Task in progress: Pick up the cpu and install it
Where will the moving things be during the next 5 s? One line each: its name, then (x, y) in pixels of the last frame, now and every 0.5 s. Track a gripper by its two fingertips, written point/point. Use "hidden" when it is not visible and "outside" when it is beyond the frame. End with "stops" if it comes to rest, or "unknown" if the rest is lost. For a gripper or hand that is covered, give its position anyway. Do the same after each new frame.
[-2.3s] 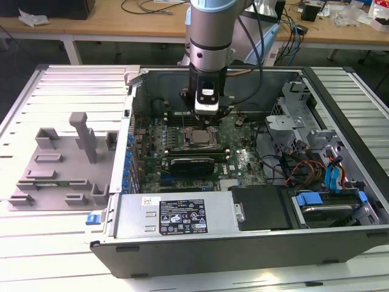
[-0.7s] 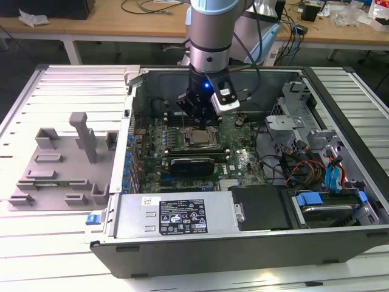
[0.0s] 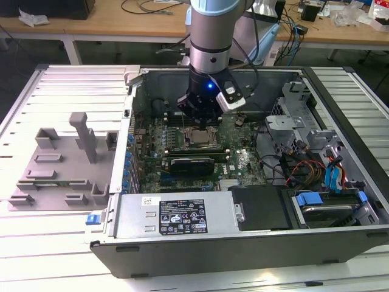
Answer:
gripper: (203, 129)/(202, 129) (202, 131)/(202, 131) (199, 132)/(199, 132) (194, 134)/(194, 134) (192, 135)/(192, 135) (188, 137)/(188, 138) (188, 138)/(188, 138) (188, 139)/(188, 139) (188, 139)/(188, 139) (188, 139)/(188, 139) (188, 136)/(188, 136)

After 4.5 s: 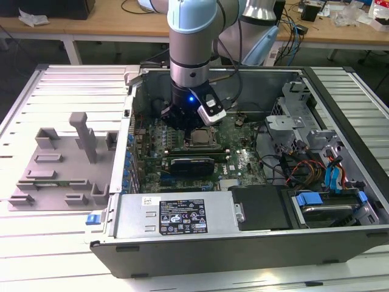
gripper: (188, 139)/(188, 139) (188, 136)/(188, 136) (189, 134)/(188, 134) (191, 134)/(191, 134) (196, 134)/(196, 134) (201, 135)/(201, 135) (202, 132)/(201, 132) stops

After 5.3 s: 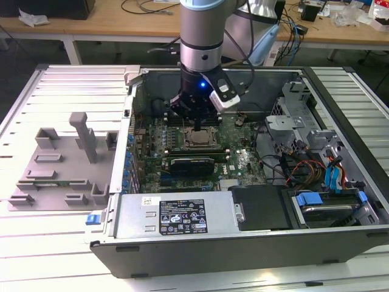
gripper: (197, 130)/(196, 130) (192, 130)/(192, 130) (191, 129)/(190, 129) (191, 123)/(191, 123) (190, 121)/(190, 121) (183, 121)/(183, 121) (181, 120)/(180, 120) (179, 113)/(179, 113) (176, 114)/(175, 114) (178, 113)/(178, 113) (183, 114)/(183, 114)

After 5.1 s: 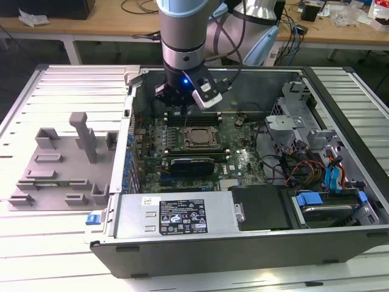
metal CPU socket lever: (186, 120) (188, 121) (190, 122) (193, 122) (194, 123) (194, 123) (195, 123) (195, 123) stops
gripper: (184, 114)/(184, 114) (188, 115)/(187, 115) (188, 117)/(188, 117) (190, 120)/(190, 120) (193, 121)/(192, 121) (195, 122)/(195, 122) (196, 122)/(196, 122) (197, 123)/(197, 123) (199, 121)/(198, 121) (199, 121)/(198, 121) (200, 124)/(200, 124)

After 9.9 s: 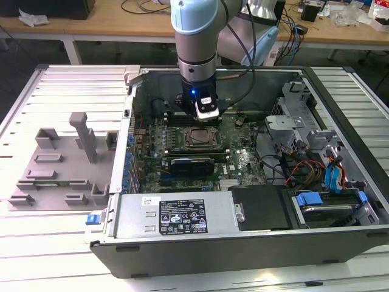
gripper: (202, 126)/(202, 126) (202, 126)/(202, 126) (203, 125)/(202, 125) (203, 122)/(203, 122) (204, 118)/(204, 118) (204, 119)/(203, 119) (203, 125)/(203, 125) (202, 130)/(202, 130) (200, 133)/(200, 133) stops

